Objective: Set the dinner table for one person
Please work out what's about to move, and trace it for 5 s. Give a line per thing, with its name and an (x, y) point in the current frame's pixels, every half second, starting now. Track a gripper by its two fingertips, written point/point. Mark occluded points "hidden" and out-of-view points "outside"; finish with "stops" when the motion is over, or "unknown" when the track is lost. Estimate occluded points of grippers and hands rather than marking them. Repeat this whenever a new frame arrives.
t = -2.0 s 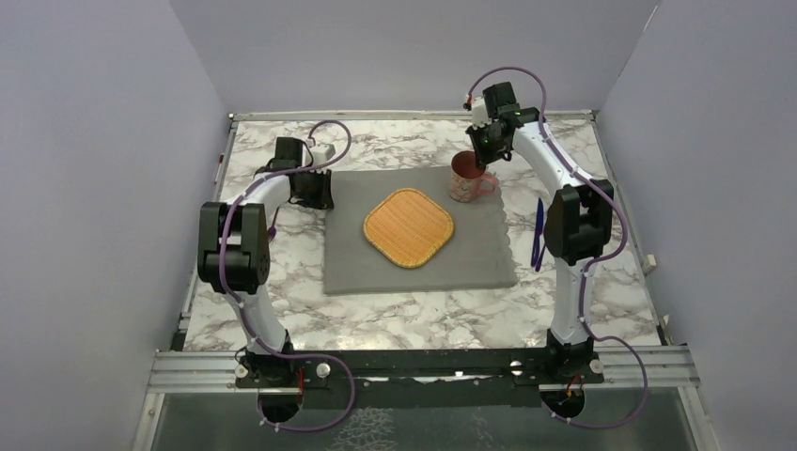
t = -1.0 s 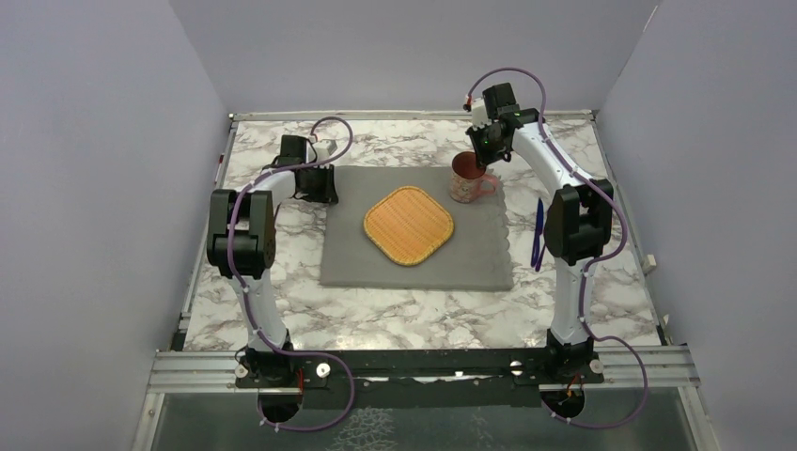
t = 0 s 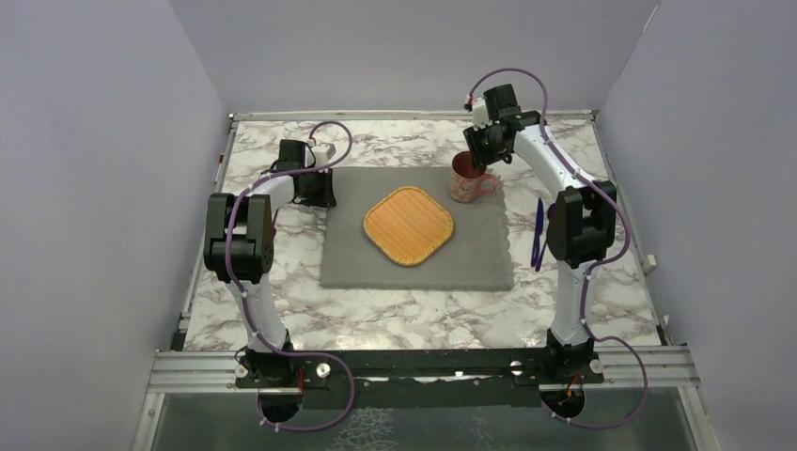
robot's left gripper: (332, 203)/(335, 204) (332, 203)/(335, 203) (328, 202)/(339, 204) (317, 194)/(330, 196) (289, 185)/(311, 193) (270, 197)/(293, 203) (258, 185)/(281, 191) (260, 208)/(277, 212) (266, 217)/(280, 220) (273, 217)/(278, 218) (276, 218)/(276, 218)
robot's right gripper: (473, 167)/(484, 162) (474, 161)/(485, 156) (481, 135)/(493, 130) (483, 144)/(495, 139) (509, 166)/(523, 161) (550, 192)/(564, 190) (550, 216)/(563, 214) (550, 207)/(563, 206) (554, 200)/(567, 198) stops

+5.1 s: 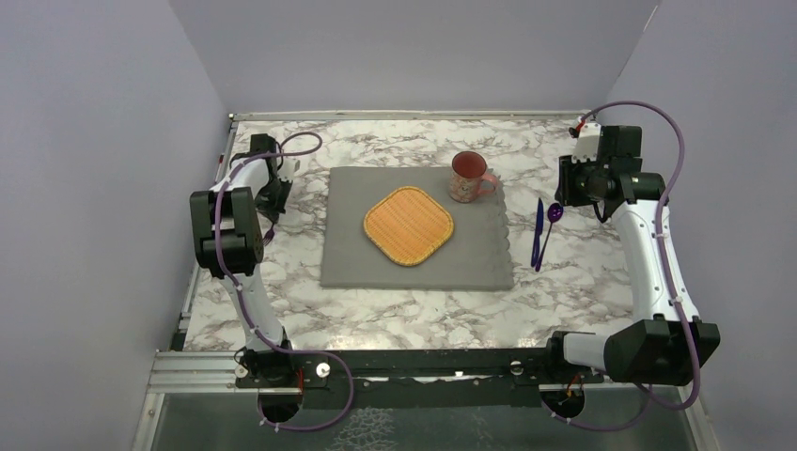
purple fork: (278, 211) (277, 206) (290, 223) (316, 238) (327, 251) (332, 257) stops
robot's left gripper: (276, 220)/(276, 220) (274, 206)/(274, 206) (284, 228)/(284, 228) (312, 239)/(312, 239) (318, 248)/(318, 248) (333, 258)/(333, 258) (348, 233)/(333, 256) (352, 184)/(359, 218) (337, 215)/(357, 241) (323, 188)/(352, 201) (312, 211)/(332, 213)

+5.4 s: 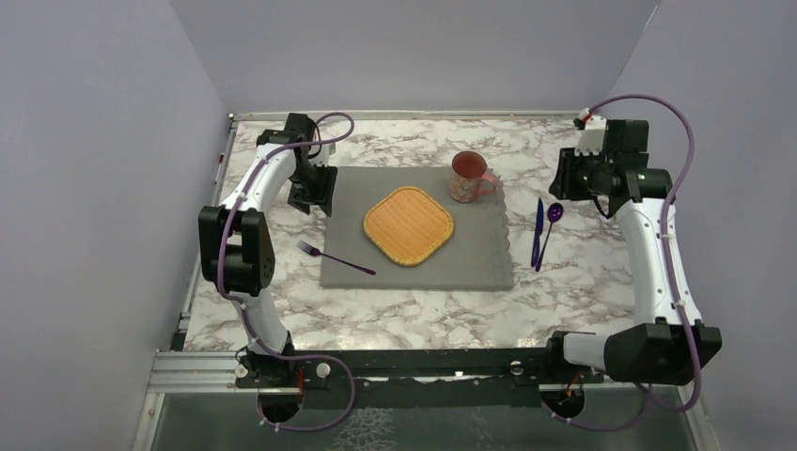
purple fork: (335, 258) (335, 258) (335, 258) (335, 258) (335, 258) (335, 258) (333, 260) (331, 263) (333, 261) (344, 237) (361, 219)
robot's left gripper: (312, 213)/(330, 214) (308, 237)/(326, 239) (269, 208)/(288, 209) (249, 212)/(269, 212) (238, 205)/(257, 203) (233, 206)/(251, 203) (230, 207)/(248, 203) (229, 207)/(247, 203) (230, 206)/(248, 202) (232, 206)/(250, 202) (242, 212)/(256, 209)
robot's right gripper: (552, 189)/(563, 188) (540, 186)/(551, 183) (477, 192)/(484, 185) (412, 246)/(416, 237) (373, 267)/(376, 258) (365, 279)/(368, 271) (352, 276)/(355, 268) (347, 275)/(350, 269) (352, 273)/(352, 273) (360, 243)/(360, 243) (376, 231)/(376, 230)

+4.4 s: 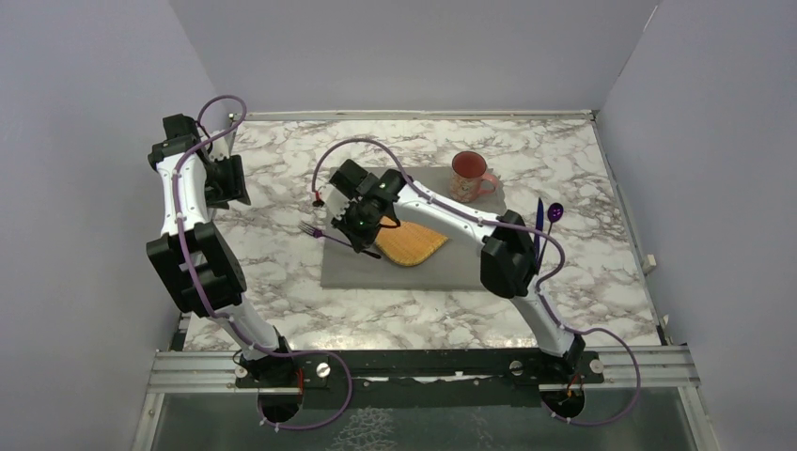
purple fork: (340, 242) (361, 219) (361, 220) (361, 220) (356, 218) (353, 235) (351, 251) (361, 268) stops
robot's left gripper: (231, 206)/(249, 202) (240, 210)/(255, 207) (247, 217)/(261, 214) (250, 218)/(263, 216) (251, 219)/(264, 217) (252, 221)/(265, 218) (254, 219)/(265, 217) (255, 219)/(266, 217) (265, 224)/(273, 222) (299, 229)/(306, 232) (293, 204)/(303, 210)
robot's right gripper: (357, 250)/(357, 250) (375, 230)/(375, 230) (376, 231)/(376, 231) (377, 233)/(379, 230) (377, 233)/(377, 233) (369, 239)/(369, 238) (371, 253)/(371, 253) (372, 267)/(374, 263) (373, 268)/(374, 264) (373, 259)/(375, 255) (416, 188)/(419, 183)

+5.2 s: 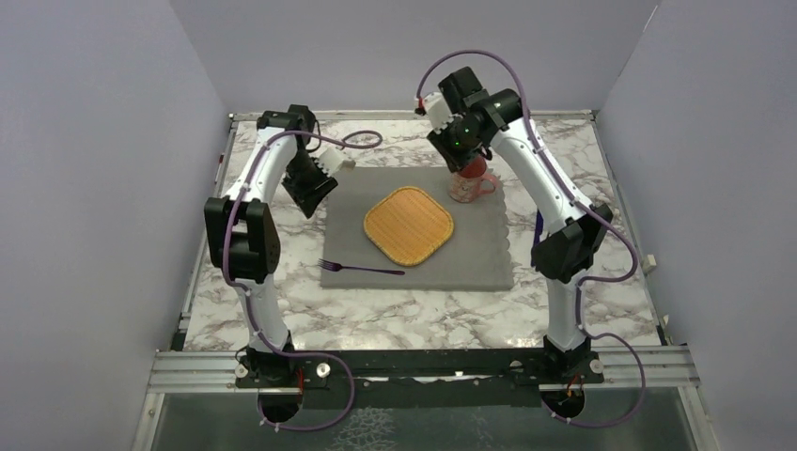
robot's left gripper: (303, 206)/(311, 217) (338, 228)/(340, 244) (345, 244)/(344, 260) (356, 247)/(357, 261) (361, 256)/(361, 270) (362, 256)/(362, 270) (361, 264)/(362, 278) (364, 255)/(366, 268) (361, 265)/(361, 265) (351, 267)/(351, 267) (331, 245)/(331, 245)
robot's right gripper: (450, 171)/(456, 165) (484, 155)/(491, 150) (497, 146)/(504, 141) (503, 139)/(511, 134) (505, 134)/(513, 129) (511, 129)/(518, 124) (516, 126)/(523, 121) (519, 124)/(527, 119) (523, 121)/(531, 116) (526, 120)/(534, 116) (533, 122)/(541, 117)

